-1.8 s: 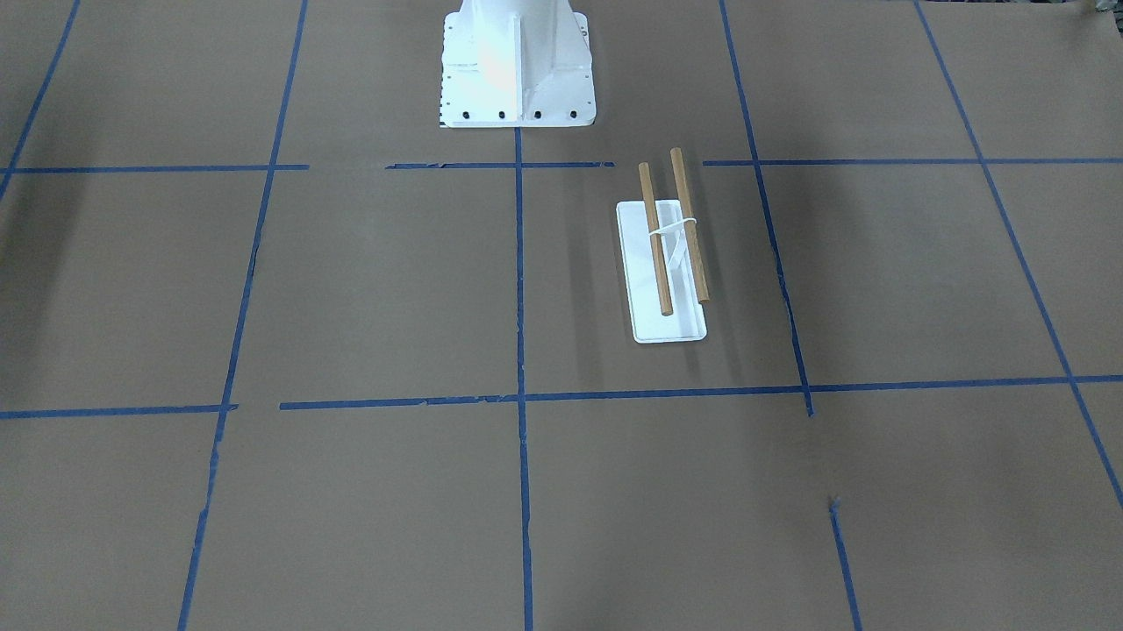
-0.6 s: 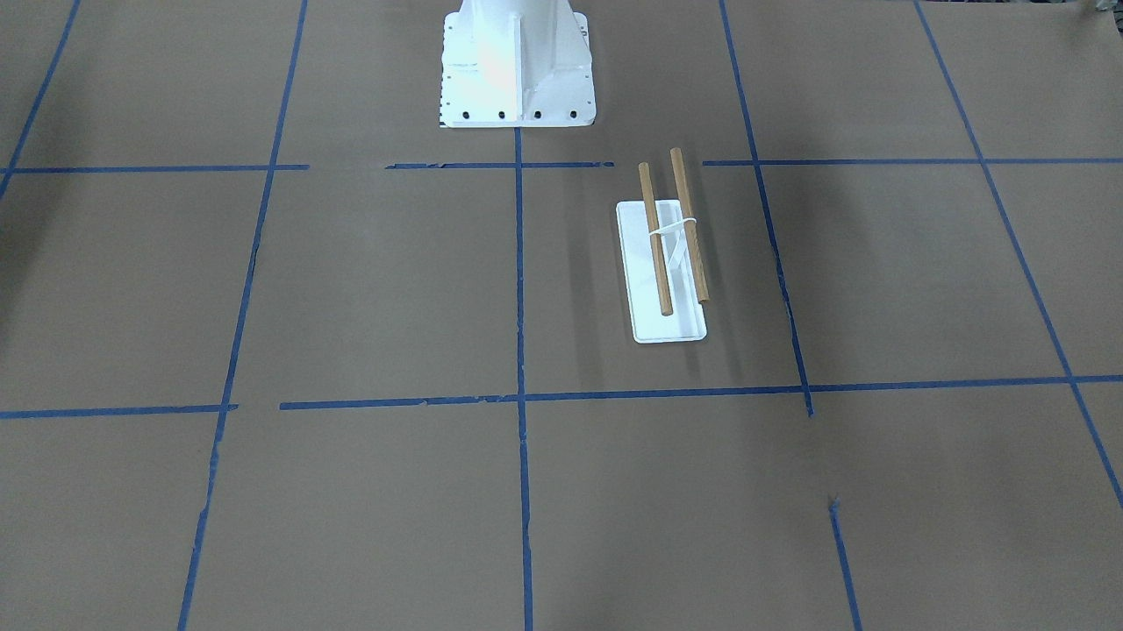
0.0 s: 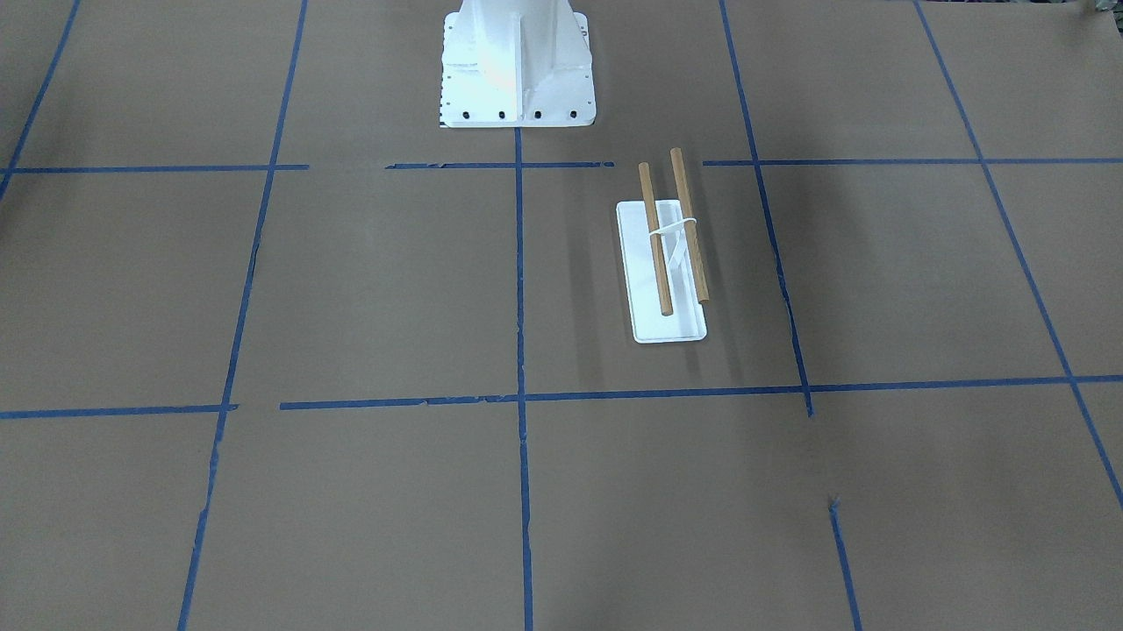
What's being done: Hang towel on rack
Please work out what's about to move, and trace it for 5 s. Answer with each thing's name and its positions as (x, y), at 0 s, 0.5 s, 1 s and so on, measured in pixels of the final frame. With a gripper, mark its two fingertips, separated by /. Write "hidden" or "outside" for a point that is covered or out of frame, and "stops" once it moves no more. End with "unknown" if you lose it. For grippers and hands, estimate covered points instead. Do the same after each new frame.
purple towel: hidden hidden hidden hidden hidden hidden hidden hidden (339, 303) (411, 262) (492, 214)
robot's left gripper: outside outside outside outside outside outside outside outside outside/(1096, 279) (1061, 294)/(1019, 282) (886, 289)/(855, 285)
robot's right gripper: outside outside outside outside outside outside outside (1, 352)/outside (263, 297)/(259, 298) (389, 227)/(385, 228) (483, 169)/(479, 171)

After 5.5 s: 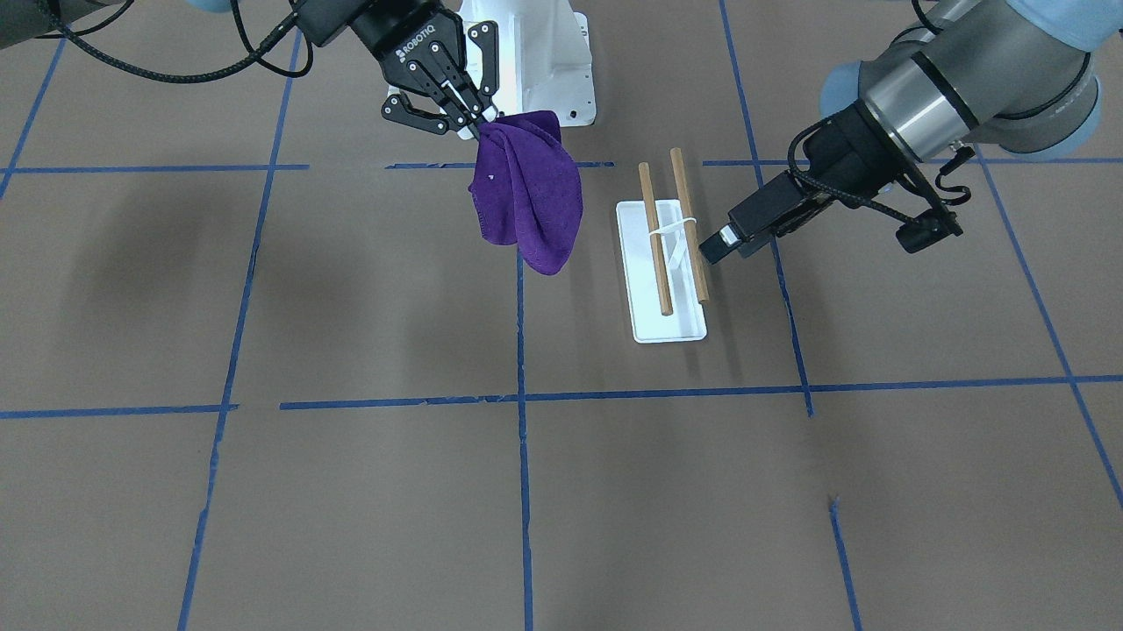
purple towel: (528, 188) (529, 185) (530, 182) (532, 179) (529, 179) (528, 179) (527, 179) (550, 198) (578, 221) (601, 238) (613, 244)
robot's left gripper: (738, 253)/(707, 256) (647, 212)/(611, 217) (603, 208)/(561, 211) (582, 212)/(538, 215) (560, 219)/(527, 222) (541, 220)/(534, 220) (541, 220)/(540, 220) (541, 219)/(540, 219) (556, 210)/(555, 210) (590, 166)/(589, 166) (570, 174)/(569, 173)
robot's right gripper: (505, 151)/(501, 154) (509, 150)/(505, 152) (510, 147)/(506, 150) (512, 142)/(509, 145) (513, 141)/(510, 144) (510, 137)/(507, 140) (518, 123)/(509, 131) (534, 96)/(476, 144) (500, 101)/(431, 155) (393, 136)/(320, 174) (299, 179)/(213, 199)

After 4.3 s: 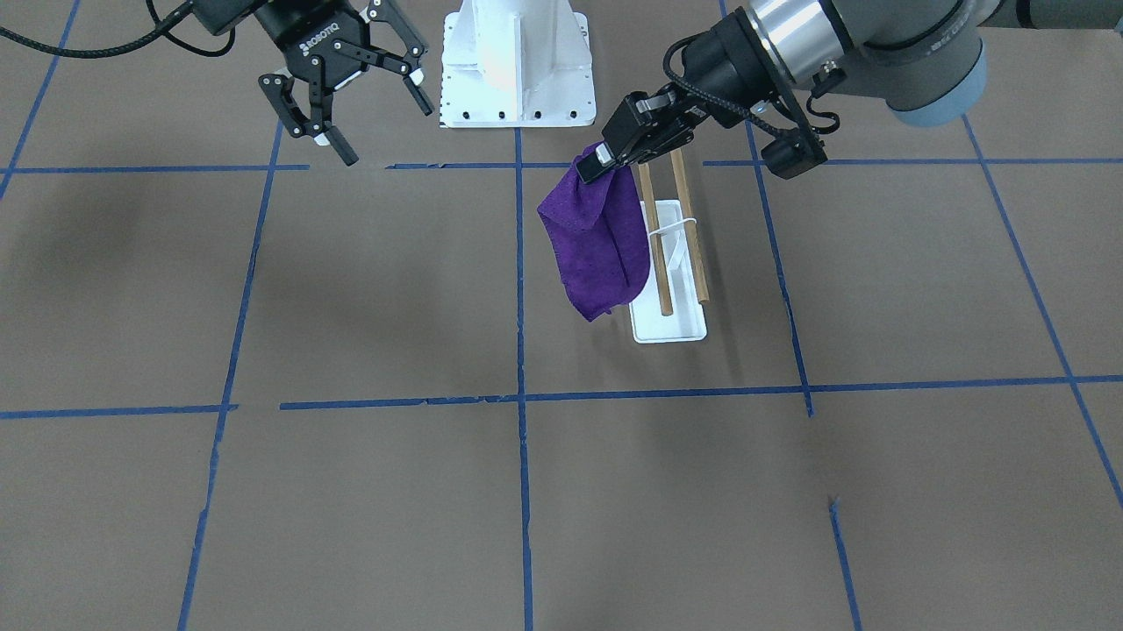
purple towel: (597, 237) (609, 242) (622, 248) (642, 251) (671, 251) (696, 249) (704, 250) (691, 257) (679, 264) stops
robot's left gripper: (581, 178)/(580, 177) (568, 166)/(567, 166) (606, 179)/(605, 178) (669, 215)/(667, 214) (732, 215)/(730, 214) (787, 218)/(785, 218) (817, 228)/(815, 228) (827, 240)/(812, 236) (865, 242)/(805, 227) (954, 242)/(885, 224) (1111, 248)/(1022, 240)
robot's right gripper: (432, 117)/(362, 163) (325, 168)/(243, 192) (256, 194)/(164, 208) (186, 198)/(85, 211) (99, 208)/outside outside outside outside outside outside outside

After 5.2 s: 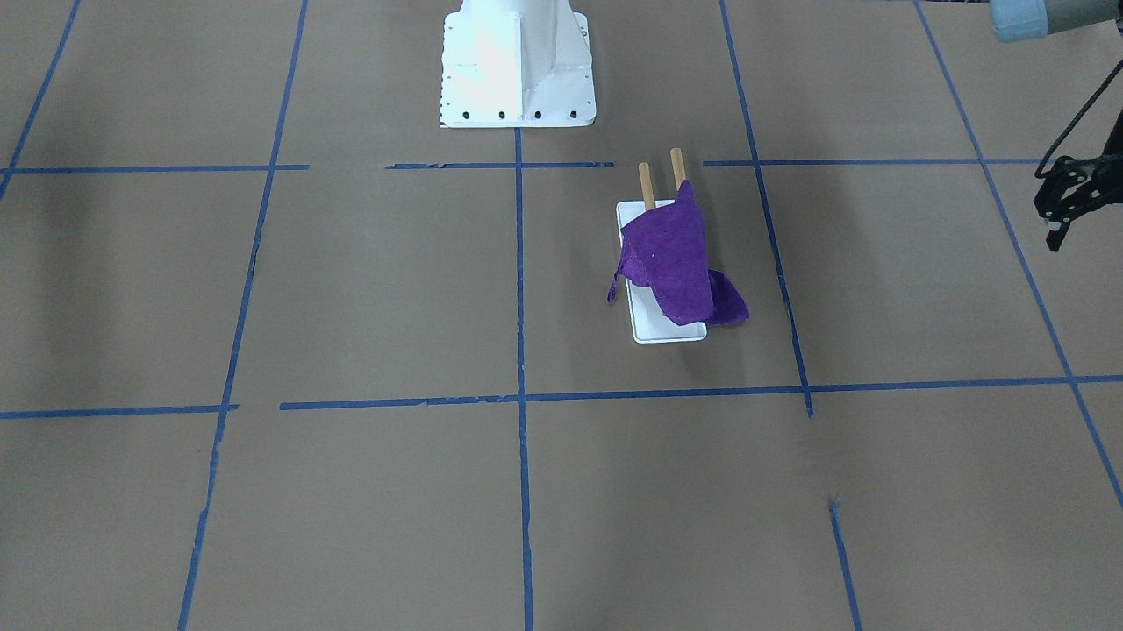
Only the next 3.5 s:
robot's left gripper: outside/(1055, 247) outside outside stops

